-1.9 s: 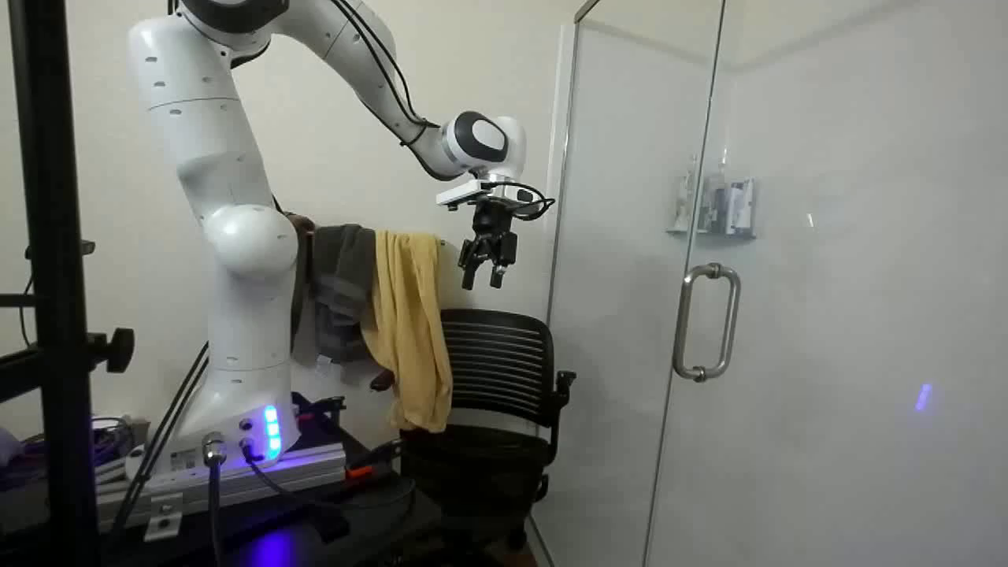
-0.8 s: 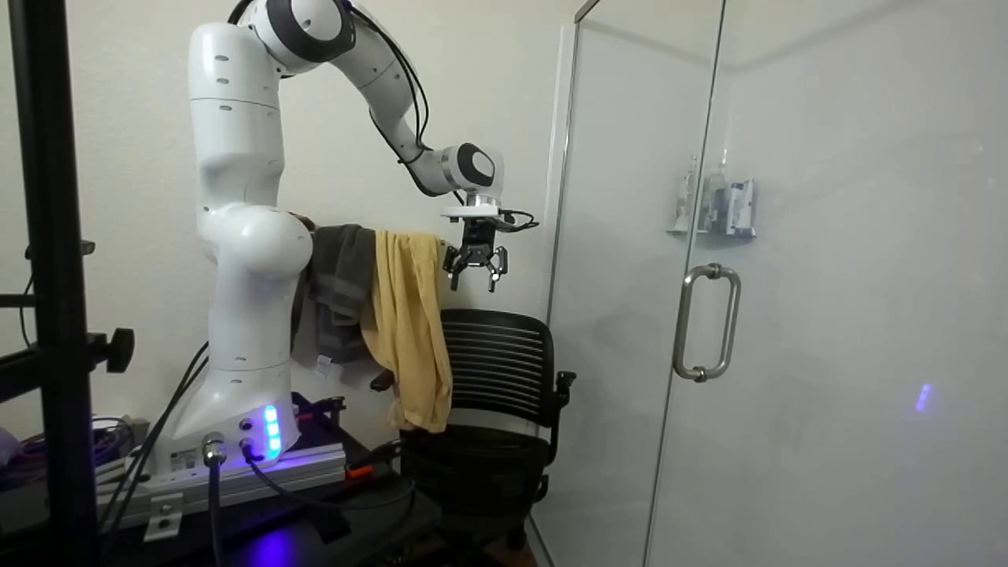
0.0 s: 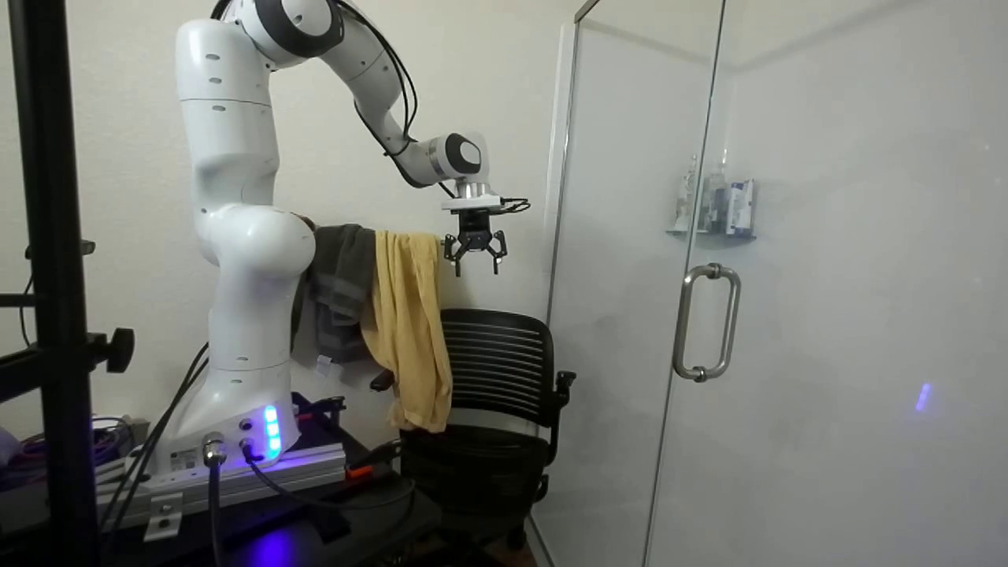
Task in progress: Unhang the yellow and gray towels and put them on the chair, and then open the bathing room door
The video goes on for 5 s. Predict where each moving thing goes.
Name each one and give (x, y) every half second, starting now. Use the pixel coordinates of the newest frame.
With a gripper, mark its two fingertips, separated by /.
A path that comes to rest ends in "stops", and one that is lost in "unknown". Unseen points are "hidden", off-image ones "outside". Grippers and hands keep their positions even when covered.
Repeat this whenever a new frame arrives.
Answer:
gripper: (496, 274)/(461, 276) (455, 248)/(423, 249) (444, 245)/(413, 243) (448, 265)/(422, 259) (446, 279)/(423, 271) (430, 294)/(409, 286) (450, 295)/(427, 293) (438, 289)/(416, 286) (433, 293)/(422, 291) (444, 283)/(442, 283) (459, 255)/(457, 255)

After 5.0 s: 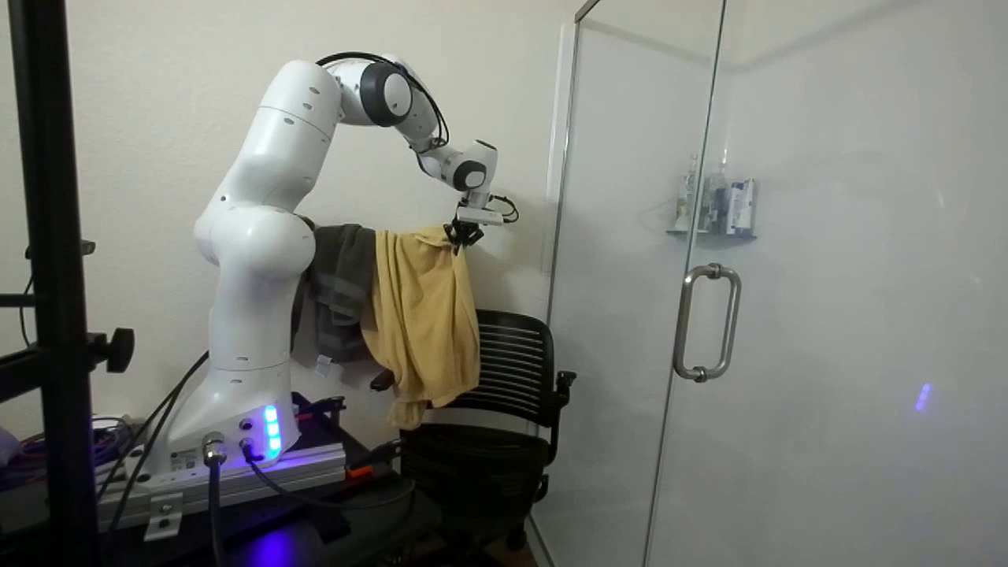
yellow towel: (422, 315) (432, 297) (437, 290) (440, 281) (447, 258) (467, 216) (487, 195) (504, 212) (507, 258) (483, 299) (471, 326)
gripper: (459, 255)/(457, 255) (472, 205)/(471, 205) (489, 173)/(487, 174) (488, 182)/(487, 182) (496, 143)/(494, 143) (506, 82)/(504, 84) (518, 26)/(517, 27) (552, 55)/(551, 57) (549, 99)/(548, 100) (508, 165)/(506, 166) (521, 223)/(519, 223)

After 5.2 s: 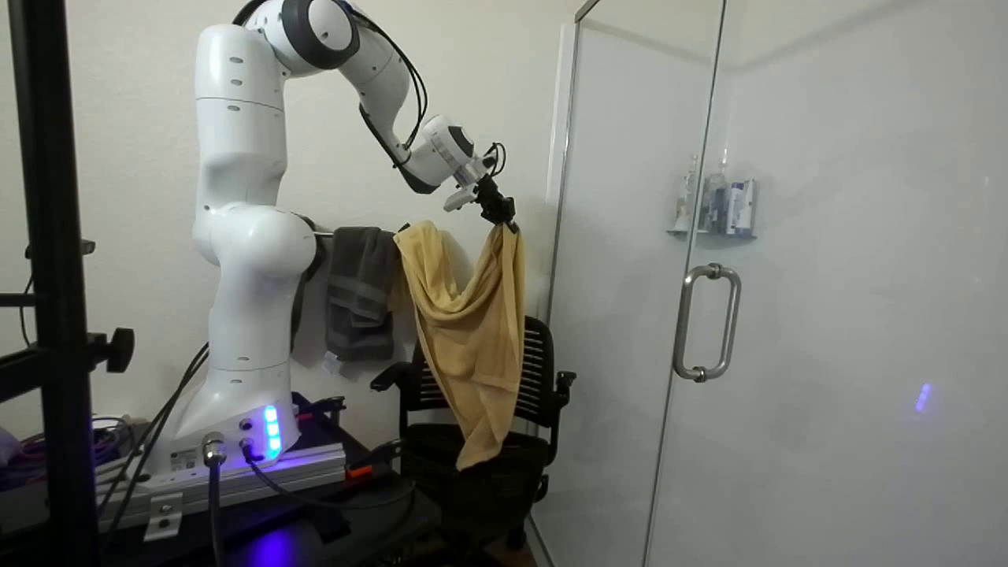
yellow towel: (471, 334) (452, 358) (446, 367) (446, 367) (446, 367) (446, 367) (446, 367) (446, 367) (446, 367) (446, 361) (452, 343)
gripper: (515, 230)/(514, 231) (504, 235)/(494, 236) (505, 233)/(489, 235) (477, 222)/(455, 217) (441, 229)/(420, 220) (444, 238)/(424, 229) (451, 241)/(431, 231) (440, 240)/(427, 233) (438, 239)/(435, 237) (457, 230)/(456, 229) (457, 185)/(457, 185)

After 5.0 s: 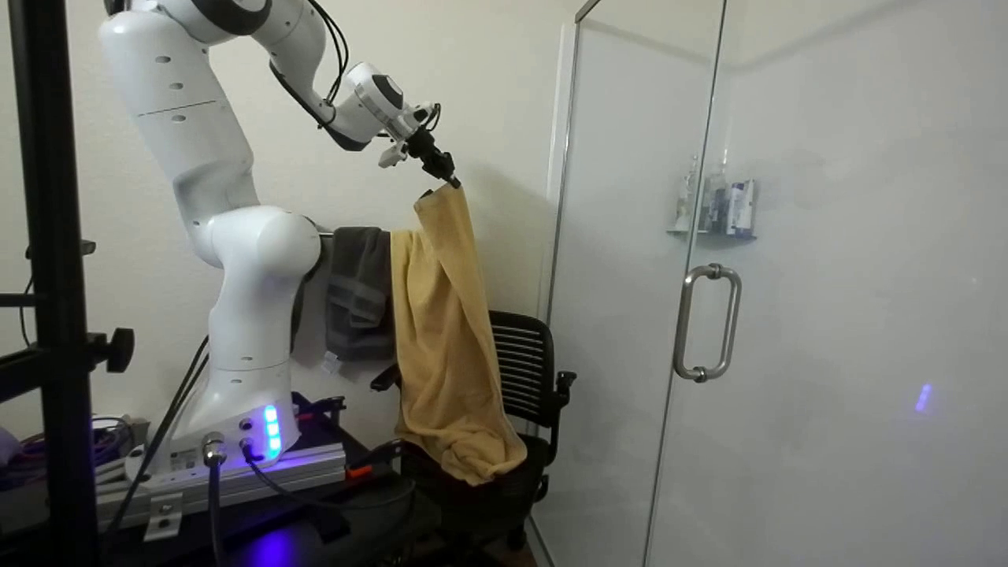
yellow towel: (452, 343) (464, 354) (476, 365) (478, 365) (477, 368) (471, 383) (471, 398) (475, 418) (475, 434) (474, 443) (474, 443)
gripper: (457, 185)/(457, 185) (454, 174)/(453, 175) (492, 186)/(492, 186) (513, 174)/(512, 173) (494, 183)/(493, 183) (469, 219)/(468, 219) (487, 247)/(475, 246) (496, 289)/(473, 287) (486, 290)/(462, 287) (448, 293)/(424, 292) (413, 271)/(389, 273)

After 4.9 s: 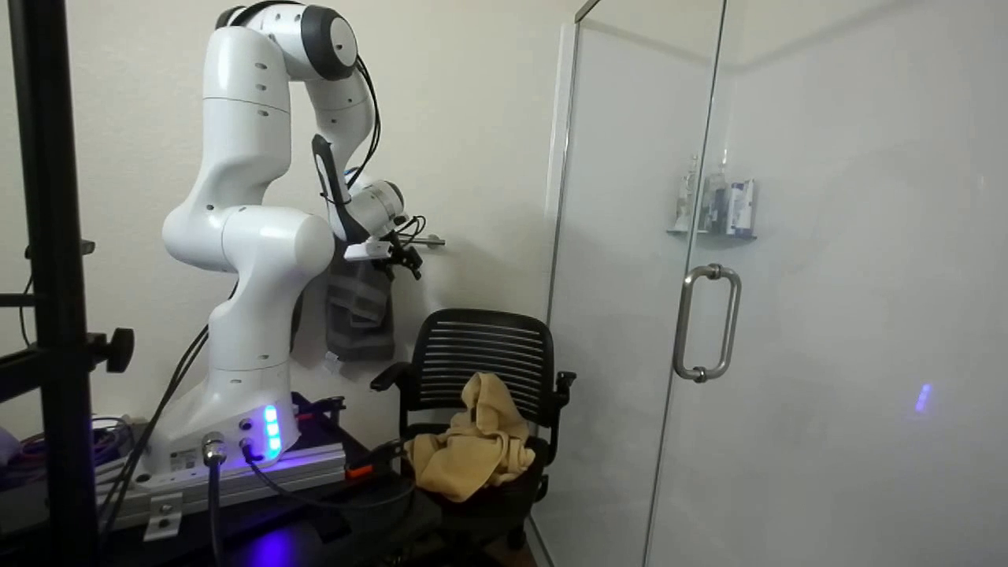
gray towel: (361, 293) (361, 293) (361, 293) (361, 293) (361, 293) (361, 293) (361, 294) (360, 296) (359, 298) (379, 256) (406, 213)
gripper: (417, 278)/(392, 279) (407, 230)/(383, 230) (409, 231)/(385, 225) (408, 248)/(385, 234) (352, 268)/(329, 254) (360, 276)/(337, 265) (369, 286)/(350, 282) (369, 283)/(362, 283) (371, 259)/(369, 259) (391, 190)/(389, 190) (427, 135)/(426, 135)

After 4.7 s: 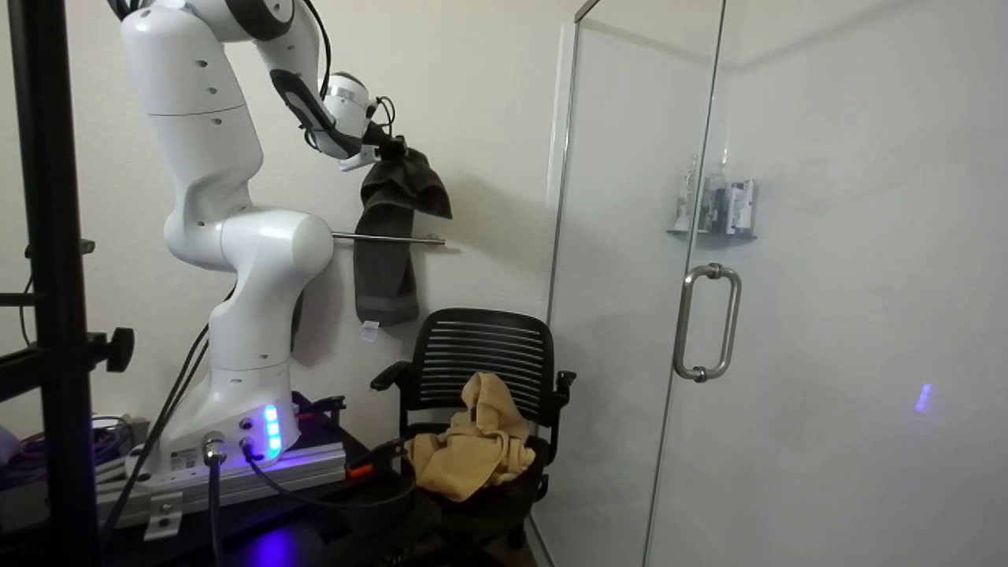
gray towel: (392, 230) (418, 198) (446, 208) (466, 282) (435, 301) (435, 322) (444, 349) (453, 406) stops
gripper: (408, 158)/(406, 159) (441, 130)/(440, 130) (469, 151)/(469, 151) (477, 189)/(476, 188) (448, 203)/(447, 202) (463, 245)/(462, 244) (470, 269)/(468, 267) (471, 275)/(466, 270) (451, 265)/(442, 261) (433, 213)/(433, 221) (420, 177)/(427, 186)

